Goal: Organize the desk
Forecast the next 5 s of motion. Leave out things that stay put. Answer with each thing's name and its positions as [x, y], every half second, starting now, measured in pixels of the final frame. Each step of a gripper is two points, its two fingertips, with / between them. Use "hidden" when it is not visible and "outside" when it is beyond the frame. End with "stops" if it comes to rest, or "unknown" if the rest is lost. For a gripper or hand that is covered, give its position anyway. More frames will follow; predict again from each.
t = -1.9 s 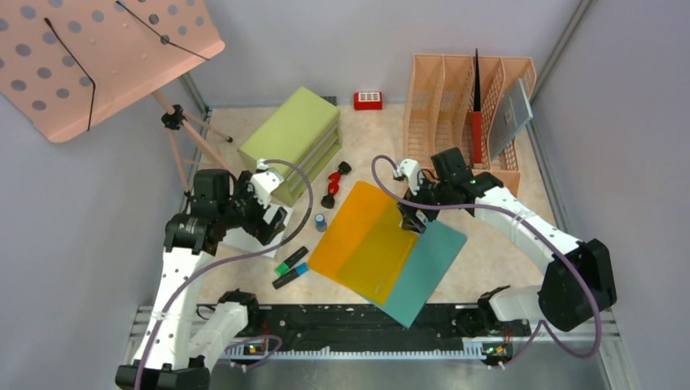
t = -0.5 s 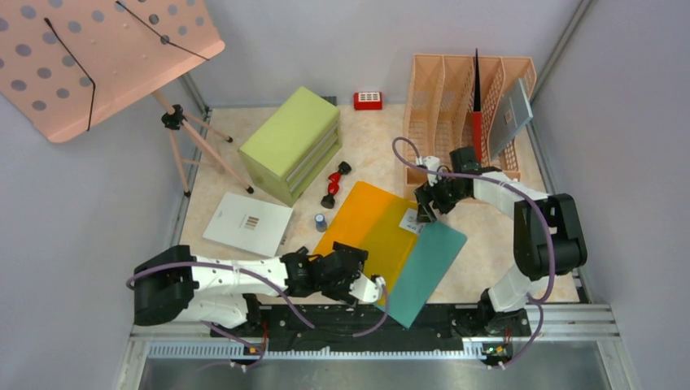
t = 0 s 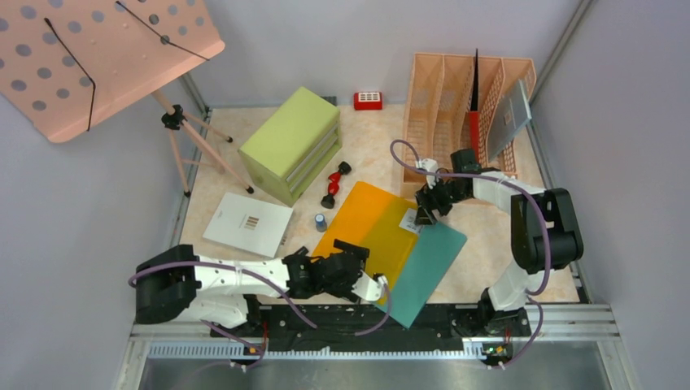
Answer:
yellow plastic folder: [368, 241] [367, 242] [367, 242] [366, 240] [367, 234] [371, 231] [378, 231] [382, 234] [383, 237] [382, 241] [381, 244]
robot's left gripper: [351, 247]/[346, 277] [344, 245]/[340, 277] [351, 260]/[344, 292] [356, 259]/[349, 290] [357, 259]/[351, 290] [359, 258]/[353, 289] [360, 256]/[355, 287] [355, 255]/[351, 286] [357, 258]/[349, 287] [363, 264]/[353, 292] [366, 264]/[356, 293]
robot's right gripper: [415, 223]/[426, 210] [415, 225]/[425, 213] [415, 224]/[425, 213] [414, 219]/[423, 209] [421, 204]/[425, 199] [429, 197]/[429, 197] [437, 198]/[437, 198] [444, 212]/[444, 212] [443, 227]/[445, 224] [436, 231]/[443, 224] [437, 227]/[445, 220]

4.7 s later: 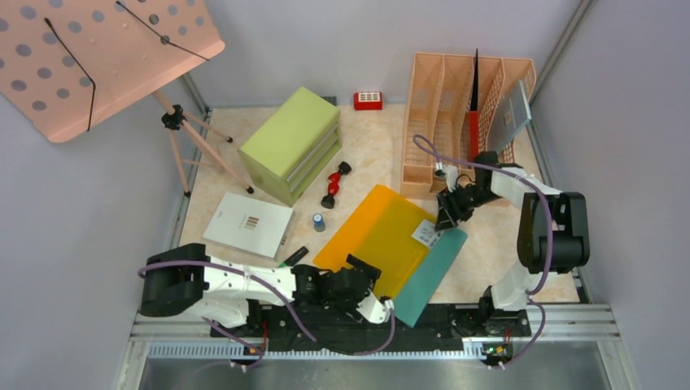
robot's right gripper: [435, 230]/[443, 223] [436, 226]/[445, 219] [433, 224]/[441, 218] [431, 222]/[440, 217] [431, 220]/[438, 214] [432, 220]/[439, 213] [431, 221]/[438, 212] [431, 216]/[437, 207] [432, 217]/[439, 207] [434, 219]/[441, 209] [423, 229]/[434, 222]

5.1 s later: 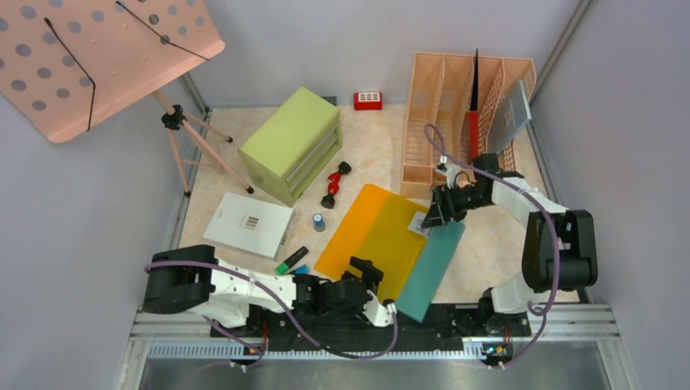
yellow plastic folder: [374, 245] [376, 241] [376, 243] [376, 243] [376, 243] [376, 243] [379, 243] [379, 242] [381, 241] [386, 242] [392, 240]
robot's left gripper: [370, 261]/[365, 290] [376, 247]/[376, 281] [373, 248]/[374, 281] [345, 221]/[360, 245] [343, 221]/[362, 234] [339, 224]/[360, 235] [344, 225]/[363, 235] [345, 224]/[364, 235] [346, 224]/[365, 236] [351, 227]/[369, 239] [354, 229]/[371, 241]
robot's right gripper: [422, 226]/[433, 221] [420, 227]/[430, 225] [425, 229]/[435, 225] [421, 223]/[434, 221] [419, 225]/[434, 227] [416, 224]/[431, 228] [417, 219]/[432, 226] [418, 219]/[433, 225] [416, 218]/[428, 224] [414, 222]/[422, 227] [415, 223]/[418, 225]

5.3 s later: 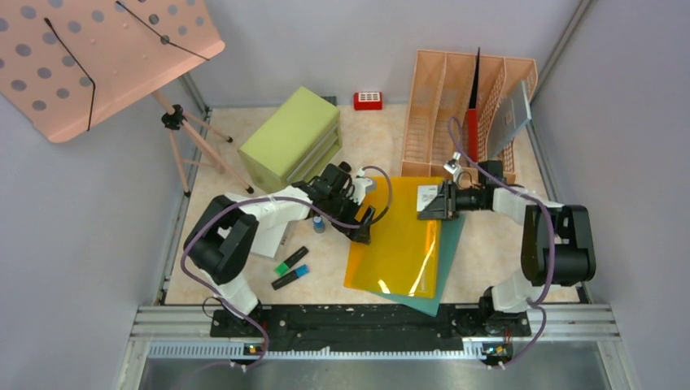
yellow plastic folder: [395, 236] [404, 190] [400, 169] [397, 162] [396, 165] [397, 160] [396, 155] [397, 158] [400, 163] [412, 152] [471, 90]
robot's left gripper: [353, 229]/[370, 242] [345, 166]/[363, 186] [329, 132]/[347, 147] [371, 147]/[376, 157] [378, 153]/[378, 153] [376, 162]/[376, 162] [373, 148]/[373, 148] [376, 153]/[376, 153] [378, 157]/[378, 157] [370, 139]/[379, 153] [324, 115]/[343, 132]
robot's right gripper: [418, 217]/[418, 217] [426, 176]/[427, 176] [429, 153]/[429, 152] [425, 149]/[425, 148] [423, 160]/[423, 155] [422, 177]/[423, 170] [423, 176]/[423, 173] [424, 177]/[423, 173] [425, 175]/[425, 174] [429, 169]/[430, 168] [474, 116]/[477, 115]

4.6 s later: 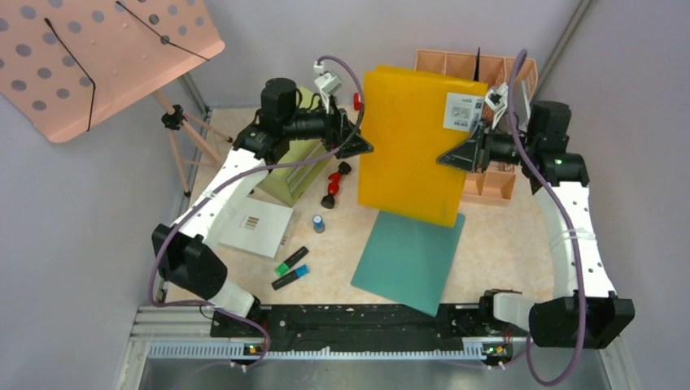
yellow plastic folder: [417, 145] [491, 70] [542, 49] [529, 58] [511, 79] [500, 92] [499, 93] [497, 94] [492, 101] [490, 107] [489, 112]
robot's left gripper: [360, 131]/[372, 146] [319, 113]/[339, 132] [321, 126]/[340, 142] [325, 129]/[344, 142] [329, 130]/[347, 141] [331, 134]/[348, 144] [332, 135]/[349, 144] [333, 137]/[349, 147] [333, 140]/[350, 150] stops
robot's right gripper: [438, 158]/[439, 157] [498, 92]/[501, 91] [552, 57]/[557, 57] [529, 81]/[533, 81] [506, 96]/[510, 96] [495, 124]/[498, 124] [492, 119]/[496, 119] [493, 115]/[496, 115] [485, 128]/[489, 128] [480, 136]/[484, 136] [478, 137]/[498, 138]

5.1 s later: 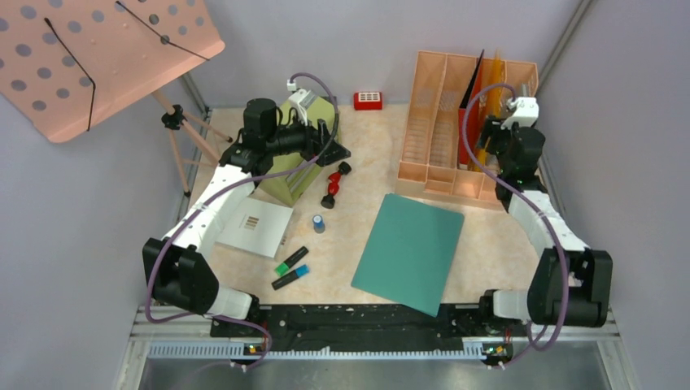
teal folder: [410, 251] [410, 251] [410, 251] [410, 251] [410, 251] [409, 251] [406, 248] [402, 244] [401, 237] [399, 229] [398, 222]
robot's left gripper: [334, 143]/[350, 152] [331, 152]/[348, 166] [356, 203]/[367, 229] [371, 240]/[373, 272] [394, 273]/[384, 305] [400, 271]/[391, 302] [394, 265]/[385, 296] [380, 260]/[374, 291] [376, 255]/[372, 287] [370, 244]/[370, 275] [366, 233]/[371, 264]
robot's right gripper: [484, 127]/[507, 128] [477, 127]/[504, 120] [448, 205]/[463, 186] [451, 237]/[463, 221] [453, 232]/[468, 217] [450, 229]/[465, 215] [446, 228]/[457, 215] [444, 215]/[448, 208] [449, 196]/[449, 196] [450, 178]/[450, 178] [443, 177]/[443, 177]

